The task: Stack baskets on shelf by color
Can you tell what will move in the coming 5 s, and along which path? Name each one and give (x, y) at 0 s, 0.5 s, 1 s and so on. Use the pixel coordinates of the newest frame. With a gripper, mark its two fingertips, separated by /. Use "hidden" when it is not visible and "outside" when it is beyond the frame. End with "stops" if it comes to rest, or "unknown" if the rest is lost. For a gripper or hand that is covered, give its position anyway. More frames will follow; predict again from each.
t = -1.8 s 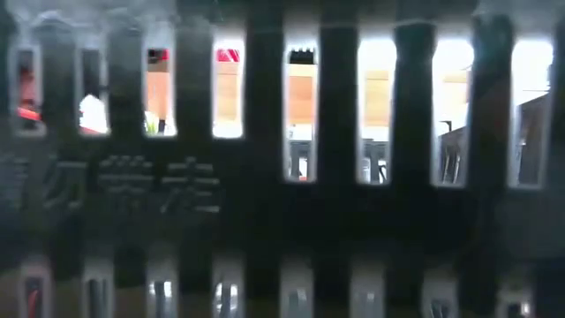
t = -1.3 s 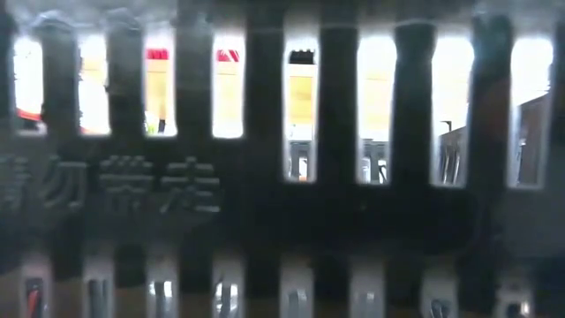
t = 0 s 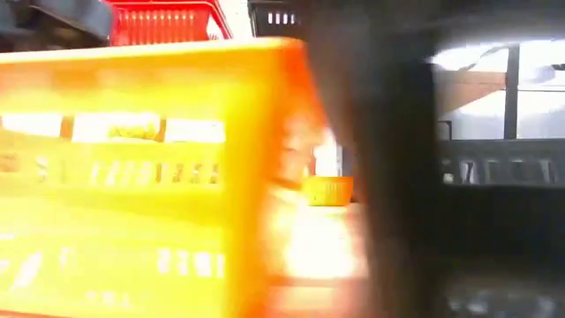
black slotted basket: (459, 159) (502, 170) (528, 177) (528, 177) (528, 170) hidden hidden hidden hidden hidden (305, 7)
orange slotted basket: (137, 181) (210, 179) (254, 178) stops
robot's left gripper: outside (38, 111)/(38, 111) outside outside outside outside outside outside outside outside outside
robot's right gripper: outside outside outside outside outside outside outside outside outside (326, 7)/(327, 8) (328, 17)/(333, 20)

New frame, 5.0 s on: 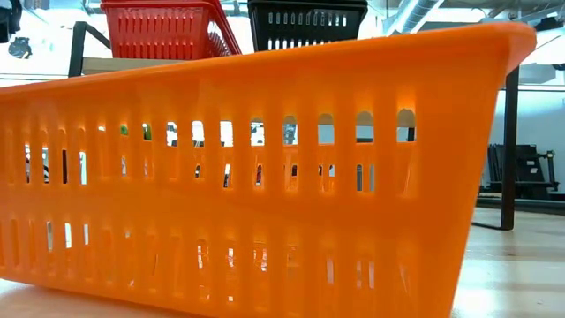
black slotted basket: (305, 7) (301, 11) (299, 16) (299, 18) (299, 18) (299, 18) (298, 23) (293, 32) stops
black slotted basket: (306, 32) (302, 32) (302, 32) (302, 32) (302, 32) (302, 32) (298, 34) (293, 38) stops
robot's right gripper: (328, 17)/(333, 20) (325, 21)/(334, 26) (318, 32)/(327, 37) (310, 30)/(331, 42) outside outside outside (272, 9)/(273, 10) outside outside/(458, 33) (313, 89)/(341, 127)

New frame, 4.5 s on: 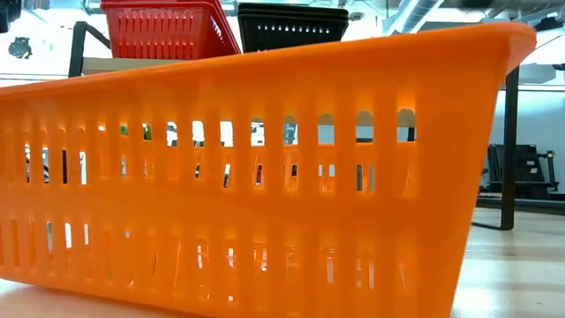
orange slotted basket: (256, 178) (256, 178) hidden hidden hidden hidden (395, 29) (393, 46) (398, 50) stops
robot's right gripper: outside/(458, 33) (313, 89)/(341, 127) (304, 188)/(333, 199) (382, 156)/(383, 158) outside (439, 25)/(440, 25) (419, 46)/(420, 47) (419, 87)/(422, 88) (419, 69)/(440, 78) outside/(513, 3) outside

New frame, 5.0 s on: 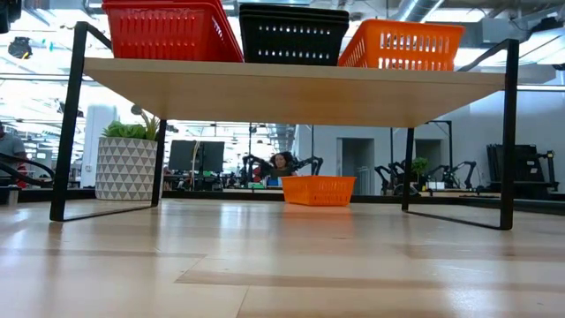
orange slotted basket: hidden hidden hidden hidden hidden hidden (392, 10) (395, 16) (398, 18) (396, 26) (394, 38)
robot's right gripper: outside outside outside outside outside outside (416, 20)/(418, 21) (422, 39)/(425, 40) (421, 35)/(429, 39) (411, 36)/(423, 42) (403, 35)/(423, 46)

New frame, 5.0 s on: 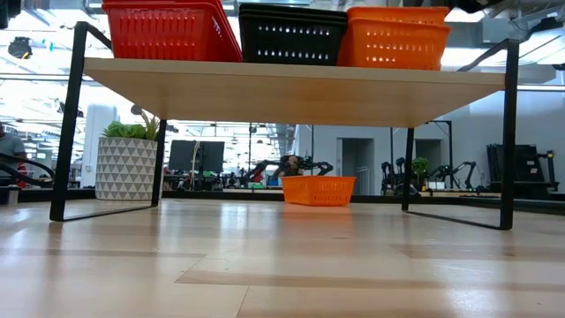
orange slotted basket: (318, 190) (318, 190) (318, 190) (318, 190) (318, 190) (318, 189) (322, 164) hidden (373, 11) (375, 11) (378, 11)
robot's right gripper: (403, 36)/(422, 47) (387, 5)/(406, 21) (361, 73)/(376, 80) (337, 148)/(351, 153) (332, 177)/(344, 181) (329, 189)/(339, 192) (336, 175)/(336, 176) (369, 91)/(370, 91) (395, 18)/(396, 19) (396, 17)/(398, 18) (401, 24)/(403, 25)

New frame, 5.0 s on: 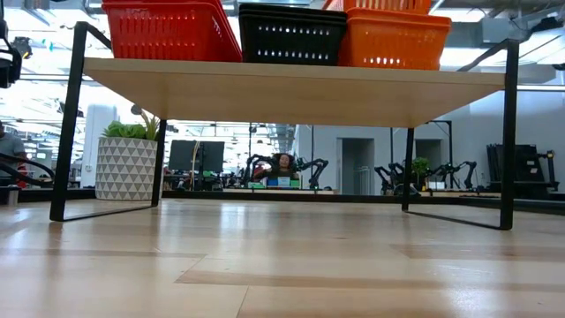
orange slotted basket: (378, 11) (382, 14) (393, 21) (396, 22) (395, 23) (395, 29) stops
robot's left gripper: outside outside outside outside outside outside outside outside (116, 9)/(116, 9) (113, 43)/(113, 43) (114, 47)/(114, 47)
robot's right gripper: (401, 24)/(403, 25) (404, 20)/(410, 24) (403, 18)/(414, 25) (391, 16)/(413, 30) outside/(385, 5) (389, 15)/(400, 23) outside outside outside (430, 31)/(428, 42) (430, 58)/(428, 69)

